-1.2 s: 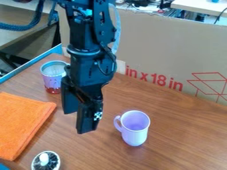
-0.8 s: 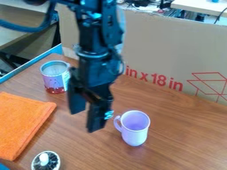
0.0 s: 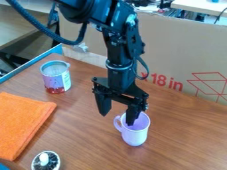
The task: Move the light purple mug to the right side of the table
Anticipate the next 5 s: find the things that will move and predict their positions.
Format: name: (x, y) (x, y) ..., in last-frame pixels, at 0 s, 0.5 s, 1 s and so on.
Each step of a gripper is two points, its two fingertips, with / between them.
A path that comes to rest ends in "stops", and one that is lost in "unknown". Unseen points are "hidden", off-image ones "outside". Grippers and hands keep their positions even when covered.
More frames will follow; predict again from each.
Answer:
light purple mug: (134, 128) (134, 128) (136, 129) (152, 129) (173, 128) (194, 127) (226, 152) (226, 156) (225, 158) stops
black robot gripper: (104, 115)/(130, 125) (107, 120)/(135, 125) (113, 128)/(142, 131) (129, 129)/(154, 131) (151, 126)/(169, 128) (174, 123)/(185, 124) (214, 142)/(223, 145) (213, 149)/(223, 153) (205, 144)/(223, 154) (185, 126)/(216, 147) (170, 123)/(201, 149)

